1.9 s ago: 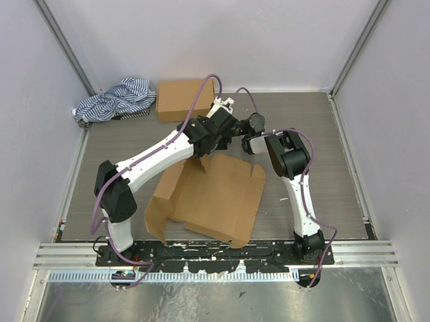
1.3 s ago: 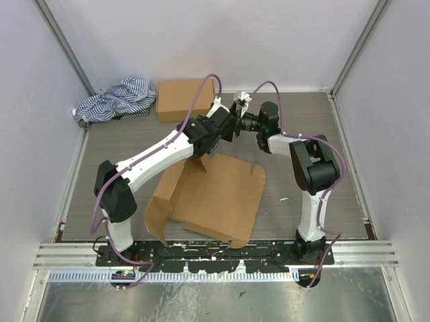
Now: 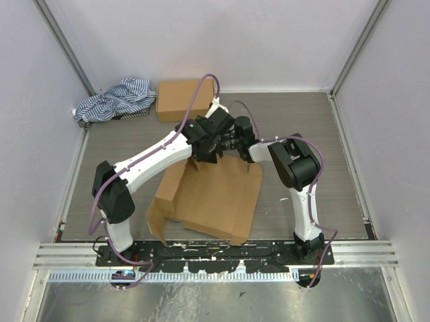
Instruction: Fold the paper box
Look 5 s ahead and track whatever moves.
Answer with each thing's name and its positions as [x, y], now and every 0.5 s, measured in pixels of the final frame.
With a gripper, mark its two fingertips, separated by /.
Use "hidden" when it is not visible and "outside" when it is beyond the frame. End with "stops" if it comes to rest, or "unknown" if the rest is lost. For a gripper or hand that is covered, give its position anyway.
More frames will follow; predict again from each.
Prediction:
foldable brown cardboard box: [206, 199] [212, 195] [211, 199] [209, 202] [212, 203] [214, 202] [214, 201] [214, 201] [211, 197] [210, 196] [216, 183]
robot's left gripper: [193, 140]/[202, 144] [191, 139]/[201, 143] [166, 116]/[180, 118] [137, 138]/[148, 135] [138, 163]/[148, 159] [135, 164]/[146, 159] [135, 165]/[145, 160] [138, 169]/[147, 163] [138, 173]/[147, 167] [134, 177]/[144, 171] [137, 160]/[144, 152]
robot's right gripper: [197, 160]/[197, 150] [194, 152]/[194, 152] [209, 142]/[209, 142] [234, 168]/[234, 168] [242, 171]/[252, 171] [245, 155]/[253, 155] [237, 127]/[237, 127] [239, 146]/[260, 150] [244, 167]/[245, 167] [250, 167]/[251, 167] [257, 153]/[258, 153]

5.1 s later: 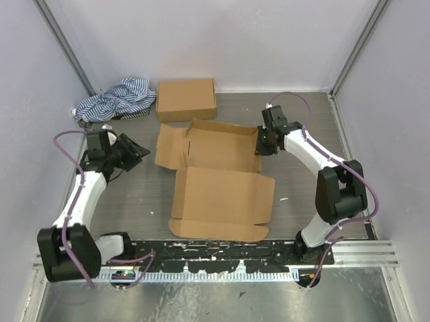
foldable brown cardboard box: [217, 180] [215, 191] [215, 191] [216, 192] [216, 197] [216, 202] [216, 206] [216, 207] [214, 207] [214, 184] [214, 180]
robot's left gripper: [142, 159]/[149, 151] [153, 160]/[157, 153] [148, 160]/[154, 154] [152, 162]/[158, 156] [157, 158]/[157, 158] [170, 158]/[170, 158] [171, 172]/[177, 170] [168, 169]/[176, 166] [150, 158]/[158, 154] [137, 154]/[144, 148] [156, 146]/[157, 140]
robot's right gripper: [256, 154]/[256, 154] [251, 161]/[252, 162] [253, 162]/[253, 162] [252, 161]/[252, 161] [252, 164]/[252, 164] [246, 171]/[247, 171] [246, 172]/[247, 172] [246, 173]/[247, 173] [247, 174]/[247, 174] [252, 159]/[252, 159] [248, 156]/[249, 156]

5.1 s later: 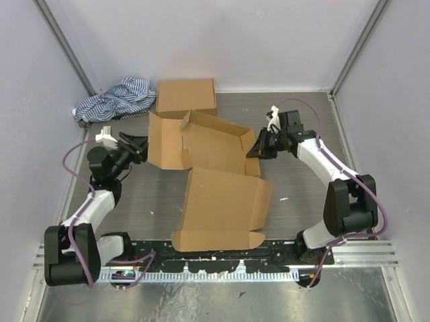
foldable brown cardboard box: [214, 180] [216, 184] [219, 191] [220, 200] [220, 207] [222, 212] [221, 212] [215, 212] stops
robot's left gripper: [156, 142]/[156, 136] [164, 139]/[163, 134] [170, 145]/[169, 140] [178, 159]/[181, 155] [179, 177]/[185, 175] [182, 184]/[189, 183] [181, 185]/[183, 185] [177, 182]/[177, 182] [178, 183]/[178, 183] [176, 184]/[179, 185] [173, 184]/[180, 185]
robot's right gripper: [248, 156]/[248, 156] [248, 159]/[248, 159] [249, 164]/[249, 164] [249, 168]/[249, 168] [249, 174]/[250, 174] [250, 174]/[251, 174] [249, 175]/[249, 175] [246, 175]/[246, 175] [246, 176]/[247, 176] [246, 179]/[250, 179] [246, 178]/[251, 178]

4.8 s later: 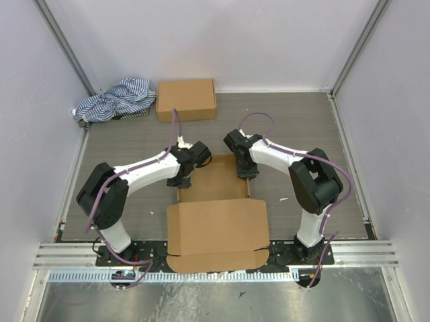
foldable brown cardboard box: [217, 215] [216, 213] [215, 212] [215, 211] [215, 211] [215, 211] [213, 210] [200, 199] [187, 188] [181, 183] [181, 183]
robot's left gripper: [172, 185]/[179, 186] [177, 183]/[179, 184] [176, 181]/[180, 182] [165, 166]/[178, 167] [139, 168]/[154, 168] [125, 178]/[140, 178] [122, 181]/[138, 181] stops
robot's right gripper: [246, 179]/[250, 178] [249, 178]/[250, 178] [246, 177]/[256, 177] [238, 149]/[255, 148] [201, 139]/[213, 130] [193, 154]/[202, 144] [194, 160]/[200, 152] [222, 154]/[223, 154] [227, 200]/[237, 199] [223, 184]/[236, 180] [219, 174]/[227, 171]

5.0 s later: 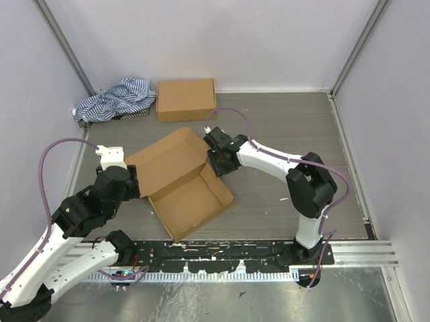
foldable brown cardboard box: [181, 183] [180, 183] [180, 183] [189, 175] [195, 173] [200, 173] [205, 173] [205, 173] [205, 173] [207, 171] [211, 170]
robot's left gripper: [120, 181]/[137, 180] [121, 181]/[137, 180] [121, 181]/[137, 180] [121, 181]/[137, 180] [121, 181]/[138, 180] [133, 181]/[155, 179] [146, 154]/[161, 147] [159, 151]/[170, 145] [163, 149]/[172, 144] [172, 139]/[172, 139] [174, 133]/[174, 133]
robot's right gripper: [219, 175]/[227, 172] [215, 174]/[225, 169] [216, 184]/[219, 182] [226, 186]/[227, 186] [239, 191]/[246, 190] [239, 183]/[254, 183] [241, 136]/[262, 141] [239, 144]/[249, 147] [238, 142]/[244, 144] [241, 140]/[241, 140] [243, 137]/[243, 137]

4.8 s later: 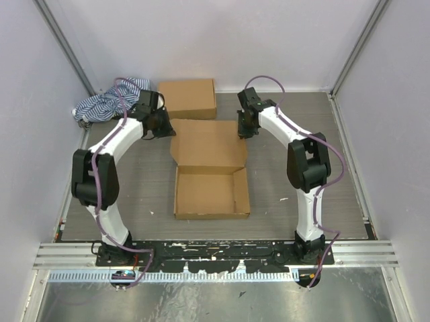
foldable brown cardboard box: [210, 170] [212, 170] [212, 168] [208, 174] [204, 180] [204, 187] [205, 190] [208, 185] [213, 178] [216, 175] [216, 176]
robot's left gripper: [174, 134]/[174, 134] [171, 138]/[171, 138] [159, 134]/[170, 133] [169, 110]/[182, 113] [194, 114]/[201, 123] [194, 126]/[200, 136] [199, 143]/[201, 145] [209, 143]/[209, 143] [209, 131]/[209, 131] [213, 134]/[213, 134] [212, 134]/[212, 134]
robot's right gripper: [241, 138]/[242, 138] [246, 138]/[246, 138] [246, 135]/[246, 135] [247, 143]/[247, 143] [240, 147]/[241, 146] [238, 151]/[238, 151] [239, 151]/[239, 151] [242, 151]/[250, 149] [246, 176]/[257, 175] [244, 184]/[254, 183] [249, 176]/[261, 175]

